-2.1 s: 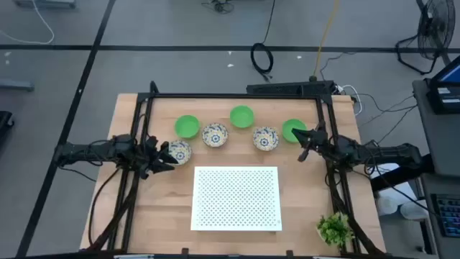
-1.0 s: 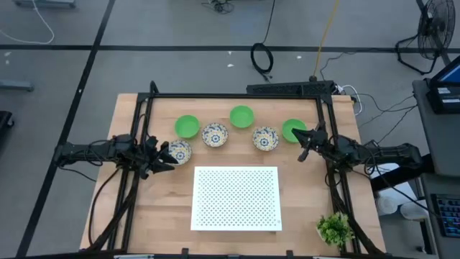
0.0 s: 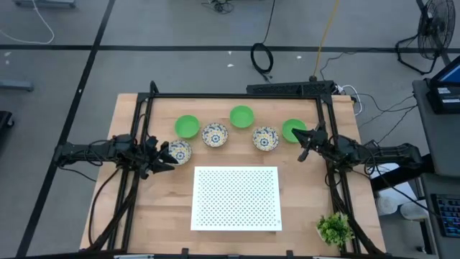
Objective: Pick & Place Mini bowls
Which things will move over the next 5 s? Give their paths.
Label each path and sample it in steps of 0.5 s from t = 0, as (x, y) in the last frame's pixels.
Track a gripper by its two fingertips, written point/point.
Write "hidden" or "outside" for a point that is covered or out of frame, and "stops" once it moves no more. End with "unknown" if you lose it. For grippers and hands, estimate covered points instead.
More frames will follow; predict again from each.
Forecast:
robot's right gripper: (292, 132)/(292, 131) (292, 132)/(292, 131) (292, 132)/(292, 131) (292, 131)/(293, 131) (291, 134)/(291, 134) (299, 123)/(299, 122) (304, 118)/(304, 118) (314, 110)/(314, 109) (290, 128)/(293, 125) (292, 136)/(298, 130) (288, 140)/(293, 134)

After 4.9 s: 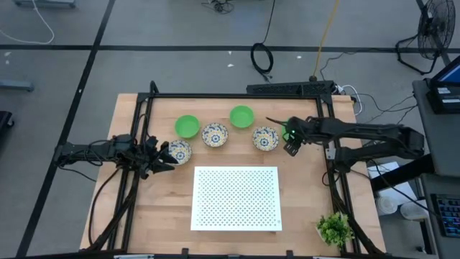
green mini bowl: (293, 129) (294, 130) (295, 129) (294, 127) (288, 127) (273, 154) (271, 187) stops
robot's right gripper: (289, 139)/(294, 133) (288, 141)/(293, 134) (290, 138)/(292, 137) (291, 134)/(291, 134) (286, 135)/(286, 135) (271, 175)/(271, 174) (275, 203)/(275, 203) (274, 205)/(274, 205) (275, 209)/(275, 208) (275, 211)/(274, 206) (275, 208)/(272, 199)

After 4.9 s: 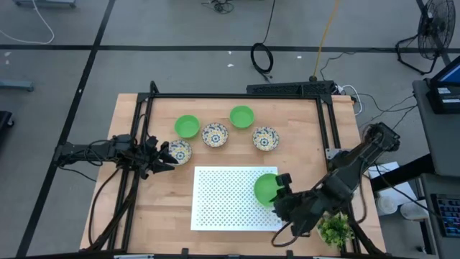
green mini bowl: (187, 127) (187, 127) (187, 127) (187, 127) (187, 127) (187, 127) (187, 127) (186, 125) (186, 123) (191, 100) (216, 90)
robot's left gripper: (178, 163)/(174, 169) (178, 163)/(174, 169) (180, 153)/(178, 160) (174, 129)/(175, 135) (193, 111)/(198, 117) (174, 111)/(181, 117) (171, 121)/(178, 126) (170, 124)/(178, 127) (176, 123)/(177, 123) (177, 90)/(178, 90) (205, 79)/(205, 79)
robot's right gripper: (273, 211)/(270, 202) (287, 151)/(290, 143) (291, 134)/(296, 128) (295, 128)/(299, 122) (300, 113)/(305, 108) (295, 114)/(300, 109) (294, 115)/(299, 110) (295, 115)/(300, 110) (294, 115)/(299, 110) (294, 116)/(299, 111) (279, 119)/(284, 113)

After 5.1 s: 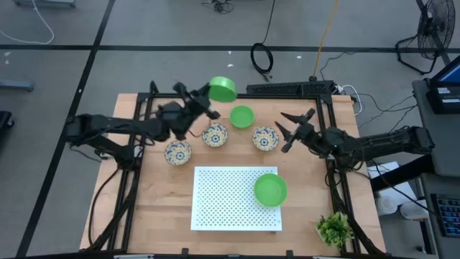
green mini bowl: (222, 90) (245, 101) (247, 103) (249, 101) (246, 107) (251, 123) (256, 138) (263, 159) (270, 180) (273, 191) (271, 190)
robot's left gripper: (212, 83)/(212, 83) (235, 93)/(235, 93) (237, 95)/(237, 95) (236, 96)/(237, 97) (224, 97)/(234, 105) (221, 121)/(234, 133) (209, 154)/(222, 166) (207, 161)/(219, 174) stops
robot's right gripper: (275, 120)/(281, 112) (259, 121)/(267, 111) (255, 108)/(263, 100) (261, 100)/(261, 100) (261, 101)/(261, 101) (264, 101)/(264, 101) (265, 122)/(265, 122) (279, 165)/(279, 165) (273, 177)/(273, 177) (274, 177)/(274, 174) (272, 179)/(271, 172)

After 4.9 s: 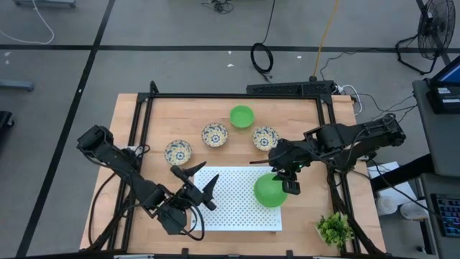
robot's right gripper: (273, 179)/(272, 172) (276, 178)/(275, 171) (276, 180)/(276, 175) (273, 177)/(273, 172) (275, 175)/(275, 175) (277, 173)/(277, 173) (275, 176)/(275, 176) (274, 179)/(274, 175) (269, 182)/(268, 176) (266, 186)/(266, 186) (260, 190)/(260, 190)

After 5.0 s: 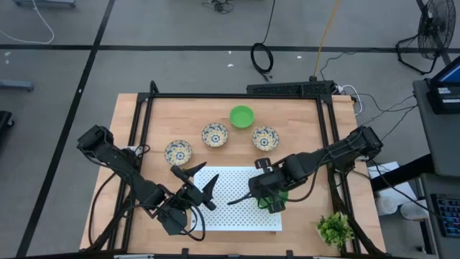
robot's left gripper: (208, 162)/(218, 174) (208, 162)/(219, 174) (208, 162)/(218, 174) (208, 115)/(222, 124) (215, 88)/(223, 98) (223, 102)/(230, 111) (230, 104)/(236, 113) (230, 89)/(233, 105) (204, 84)/(212, 98) (200, 89)/(208, 102) (200, 91)/(208, 104)
robot's right gripper: (260, 190)/(260, 190) (255, 189)/(255, 189) (254, 185)/(254, 184) (260, 163)/(260, 163) (264, 128)/(264, 128) (272, 117)/(272, 117) (274, 115)/(274, 115) (259, 94)/(259, 93) (254, 105)/(256, 99) (246, 118)/(248, 112) (247, 119)/(251, 112)

